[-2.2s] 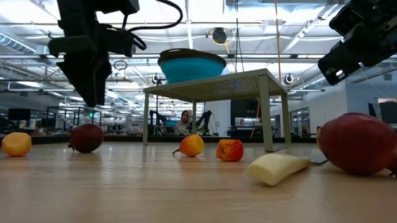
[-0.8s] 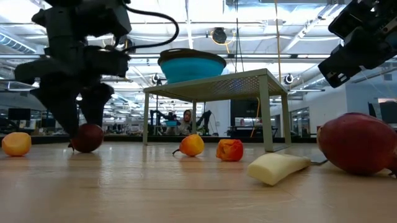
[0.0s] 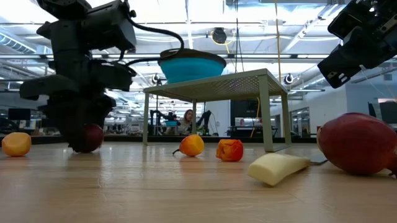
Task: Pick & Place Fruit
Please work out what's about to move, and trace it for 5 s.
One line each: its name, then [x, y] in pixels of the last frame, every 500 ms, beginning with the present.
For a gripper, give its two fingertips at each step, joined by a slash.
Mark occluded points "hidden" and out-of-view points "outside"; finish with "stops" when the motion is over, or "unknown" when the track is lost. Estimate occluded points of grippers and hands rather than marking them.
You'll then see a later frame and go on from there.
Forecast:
dark red tamarillo: [87, 138] [91, 136] [112, 115] [152, 69] [173, 35] [194, 0] hidden hidden hidden hidden hidden
robot's left gripper: [99, 149]/[83, 152] [100, 147]/[91, 148] [121, 126]/[117, 124] [162, 79]/[164, 71] [189, 28]/[195, 17] [202, 5]/outside outside outside outside [211, 11]/outside [210, 4]/outside
robot's right gripper: [316, 73]/[316, 73] [317, 73]/[317, 73] [317, 67]/[317, 67] [321, 48]/[321, 48] [329, 40]/[329, 40] [331, 37]/[331, 37] stops

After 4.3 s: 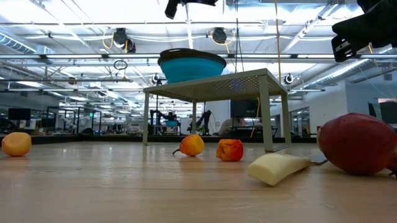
dark red tamarillo: hidden hidden hidden hidden [202, 2] [197, 15] [197, 31] hidden hidden hidden hidden
robot's left gripper: [215, 3]/outside [208, 14]/[215, 2] outside outside [206, 7]/[213, 2] [195, 15]/[203, 11] [198, 34]/[205, 30] [200, 55]/[207, 52] [195, 72]/[202, 70] stops

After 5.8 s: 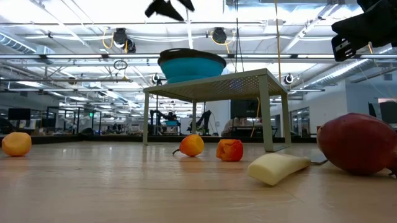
robot's left gripper: [183, 19]/[192, 9] outside outside outside outside outside [115, 1]/[115, 1] [108, 16]/[108, 16] [98, 25]/[98, 25] [96, 35]/[96, 35] [101, 39]/[101, 39]
robot's right gripper: [331, 36]/[331, 36] [331, 36]/[331, 36] [331, 36]/[331, 36] [331, 36]/[331, 36] [331, 37]/[331, 37] [329, 38]/[329, 38] [315, 53]/[315, 53] [310, 51]/[310, 51] [320, 61]/[320, 61] [333, 77]/[333, 77] [368, 69]/[368, 69]

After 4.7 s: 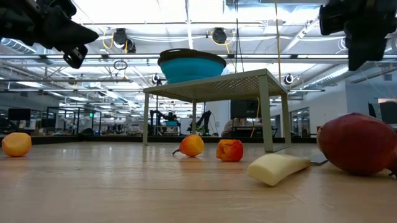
robot's left gripper: [98, 37]/[98, 37] [102, 40]/[101, 39] [101, 39]/[100, 38] [101, 38]/[100, 38] [101, 38]/[100, 38] [101, 38]/[101, 38] [102, 41]/[102, 40] [102, 41]/[102, 41] [102, 41]/[102, 41] [103, 41]/[102, 40] [105, 43]/[104, 41]
robot's right gripper: [350, 76]/[350, 76] [366, 70]/[366, 71] [358, 70]/[364, 79] [355, 71]/[367, 84] [357, 69]/[369, 83] [351, 67]/[363, 83] [341, 77]/[355, 91] [341, 93]/[351, 101] [337, 97]/[347, 102] [355, 112]/[363, 114] [356, 130]/[364, 131]

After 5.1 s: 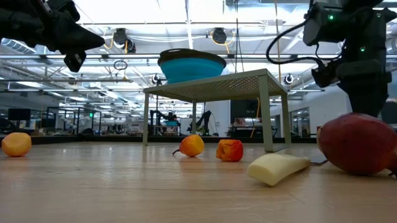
brown kiwi: hidden hidden hidden hidden hidden hidden hidden [306, 52] [286, 6] hidden [274, 1]
robot's right gripper: [358, 133]/[366, 133] [361, 152]/[370, 152] [360, 156]/[369, 156] [358, 155]/[370, 156] [358, 156]/[369, 156] [360, 156]/[368, 156] [342, 131]/[354, 139] [292, 46]/[296, 70] outside/[271, 16] outside/[267, 6] outside/[261, 17]

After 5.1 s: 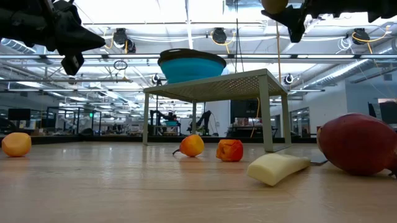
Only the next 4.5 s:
brown kiwi: [274, 1] [270, 1] [269, 1] [268, 1] [262, 13] [254, 31] [253, 36] [252, 31] [250, 26] [250, 24]
robot's left gripper: [106, 44]/[105, 42] [106, 44]/[105, 42] [106, 44]/[106, 42] [107, 45]/[106, 43] [112, 45]/[113, 39] [129, 35]/[128, 19] [150, 21]/outside outside outside [233, 7]/outside
robot's right gripper: outside/[260, 18] [257, 11]/[257, 17] [255, 9]/[256, 9] [255, 14]/[255, 14] [251, 28]/[250, 31] [244, 46]/[244, 51] [243, 47]/[244, 55] [244, 44]/[244, 52] [242, 37]/[242, 46] [242, 37]/[242, 46]

